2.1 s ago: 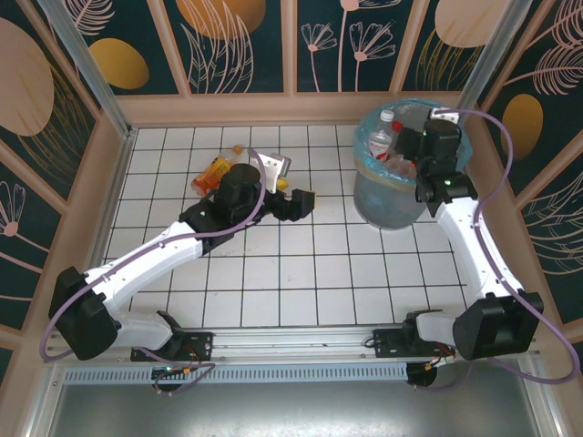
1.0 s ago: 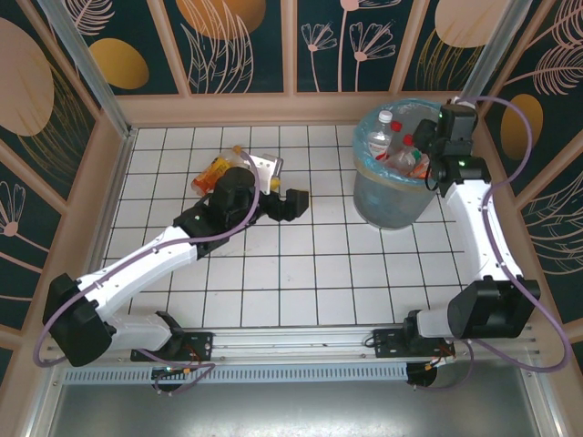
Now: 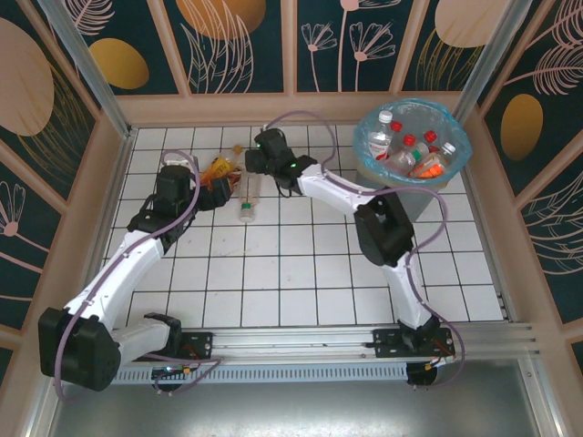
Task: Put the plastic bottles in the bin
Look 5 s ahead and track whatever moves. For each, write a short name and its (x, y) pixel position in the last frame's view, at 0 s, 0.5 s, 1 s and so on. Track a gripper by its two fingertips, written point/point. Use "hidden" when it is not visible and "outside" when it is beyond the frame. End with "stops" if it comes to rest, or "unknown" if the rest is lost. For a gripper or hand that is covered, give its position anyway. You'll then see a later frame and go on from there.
clear square bottle with green label: (249, 194) (250, 194) (257, 192) (293, 147) (369, 126) (409, 134) (416, 138) (424, 142) (425, 145) stops
robot's left gripper: (192, 189)/(223, 183) (192, 195)/(222, 189) (191, 195)/(221, 189) (199, 173)/(226, 168) (265, 165)/(290, 173) (286, 172)/(311, 182) (284, 172)/(310, 181) (282, 176)/(309, 185) (265, 166)/(297, 176) (227, 147)/(252, 149) (220, 178)/(243, 179)
robot's right gripper: (253, 156)/(276, 155) (239, 176)/(265, 176) (248, 186)/(265, 185) (259, 141)/(277, 140) (396, 87)/(418, 92) (402, 108)/(426, 109) (410, 108)/(436, 114) (419, 125)/(437, 131) (400, 99)/(424, 105) (320, 106)/(342, 105) (309, 125)/(330, 123)

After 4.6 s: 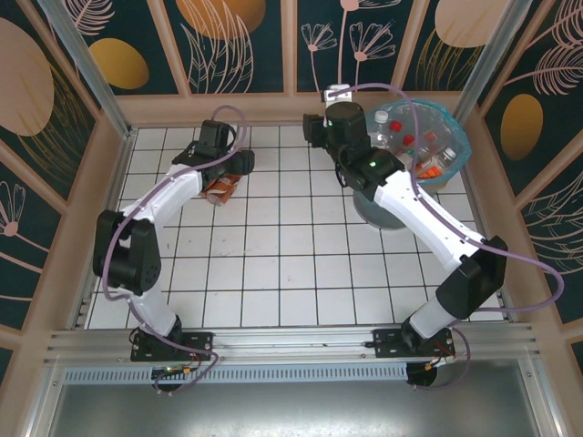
brown coffee bottle: (226, 182) (229, 178) (231, 175) (234, 171) (213, 149) (212, 160) (218, 170) (222, 171) (333, 97) (415, 122) (409, 130)
robot's left gripper: (223, 156)/(247, 158) (219, 179)/(242, 180) (223, 193)/(243, 194) (225, 185)/(241, 185) (209, 156)/(226, 162) (210, 167)/(224, 179) (219, 176)/(232, 189) (217, 174)/(237, 193) (204, 162)/(232, 183) (205, 165)/(234, 182) (209, 168)/(237, 184)
robot's right gripper: (312, 115)/(334, 113) (309, 130)/(330, 127) (312, 132)/(333, 130) (309, 131)/(330, 128) (297, 123)/(312, 119) (253, 143)/(261, 132) (226, 155)/(232, 142) (223, 150)/(227, 143) (336, 75)/(349, 73) (425, 90)/(438, 93) (421, 107)/(430, 112)

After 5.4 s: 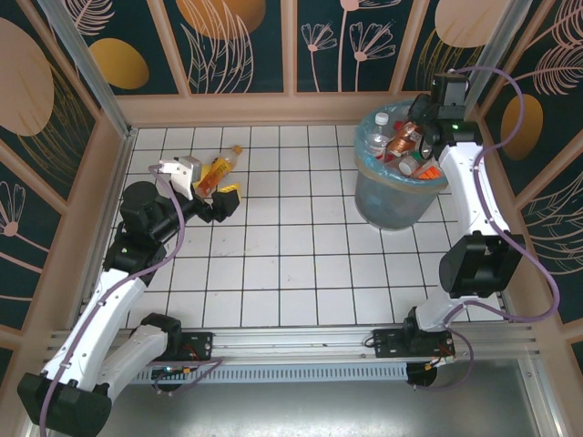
orange drink bottle with yellow label: (216, 171) (216, 171) (216, 171) (216, 171) (217, 171) (219, 171) (227, 153) (240, 144) (247, 154) (258, 147) (291, 132)
robot's left gripper: (209, 168)/(238, 184) (209, 169)/(238, 184) (198, 161)/(231, 169) (200, 149)/(231, 152) (203, 166)/(228, 170) (209, 173)/(225, 176) (208, 152)/(221, 155) (230, 144)/(242, 155) (240, 153)/(248, 165) (241, 153)/(252, 171) (217, 131)/(243, 157)
robot's right gripper: (421, 106)/(431, 112) (417, 111)/(427, 117) (410, 99)/(436, 112) (400, 90)/(433, 102) (395, 91)/(428, 101) (393, 91)/(424, 100) (367, 89)/(395, 92) (280, 122)/(297, 106) (247, 145)/(258, 124) (243, 144)/(247, 133) (316, 82)/(332, 77)

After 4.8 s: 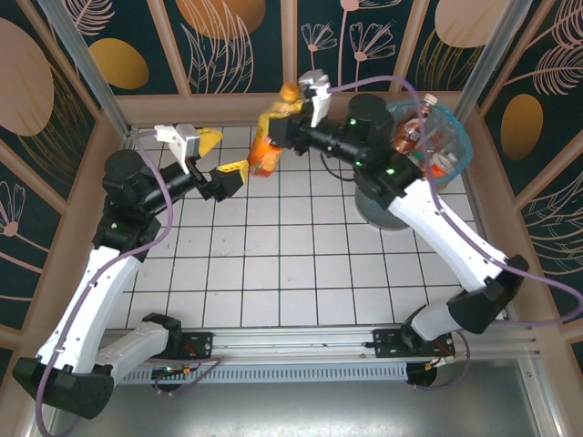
orange drink bottle with yellow label: (274, 130) (326, 135) (378, 140) (412, 142) (420, 141) (423, 143) stops
clear square bottle with green label: (428, 148) hidden hidden hidden (430, 130) (428, 127) (426, 126) hidden hidden hidden (428, 126)
robot's left gripper: (222, 135)/(246, 161) (219, 139)/(245, 161) (221, 146)/(246, 166) (224, 151)/(249, 170) (224, 151)/(249, 169) (223, 151)/(248, 169) (223, 153)/(249, 171) (222, 152)/(248, 170) (188, 148)/(223, 152) (148, 203)/(184, 193) (142, 217)/(176, 206)
robot's right gripper: (264, 117)/(274, 108) (399, 83)/(418, 85) (402, 126)/(416, 128) (409, 124)/(423, 127) (420, 120)/(445, 132) (431, 121)/(445, 130) (428, 124)/(444, 133) (407, 73)/(426, 81) (377, 82)/(397, 87) (394, 163)/(419, 163) (378, 216)/(405, 214)

